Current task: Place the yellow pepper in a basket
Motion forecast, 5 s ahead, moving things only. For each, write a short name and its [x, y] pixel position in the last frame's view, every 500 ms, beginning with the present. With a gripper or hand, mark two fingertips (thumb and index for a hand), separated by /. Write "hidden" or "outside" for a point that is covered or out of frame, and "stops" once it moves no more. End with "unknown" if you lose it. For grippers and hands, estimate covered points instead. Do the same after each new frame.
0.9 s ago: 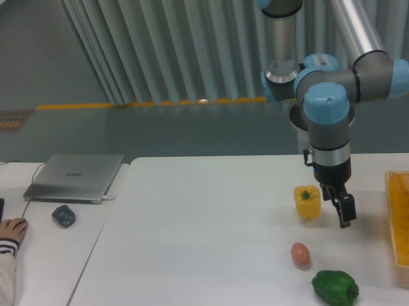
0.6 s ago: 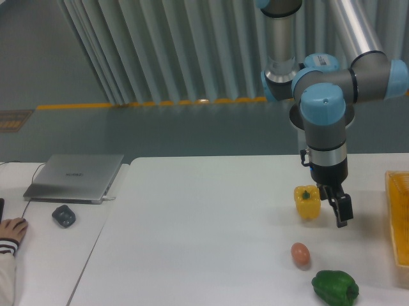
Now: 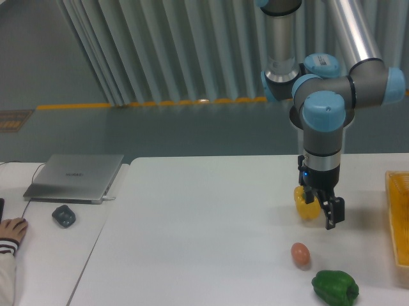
yellow bell pepper: [307, 202] [307, 202] [307, 202] [307, 202] [307, 202] [307, 202] [307, 202] [307, 202] [309, 199] [321, 202] [335, 206]
gripper: [331, 227]/[313, 203] [316, 219]/[296, 198] [305, 212]/[290, 188] [309, 206]/[298, 181] [309, 210]/[298, 184] [310, 211]/[300, 185] [313, 211]/[303, 185] [314, 211]/[307, 192] [314, 205]/[309, 192] [321, 210]/[313, 197] [342, 210]/[333, 198]

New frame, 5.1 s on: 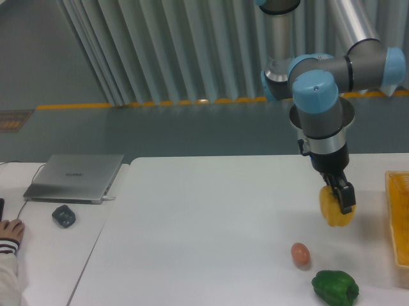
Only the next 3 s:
yellow bell pepper: [336, 206] [368, 201] [394, 195] hidden [408, 232] hidden hidden
human hand: [0, 226]/[5, 221] [0, 227]/[5, 222] [0, 229]/[5, 223] [0, 238]/[2, 228] outside outside outside
gripper: [345, 209]/[336, 197] [374, 205]/[365, 192] outside/[402, 184] outside outside outside [404, 220]/[383, 196]

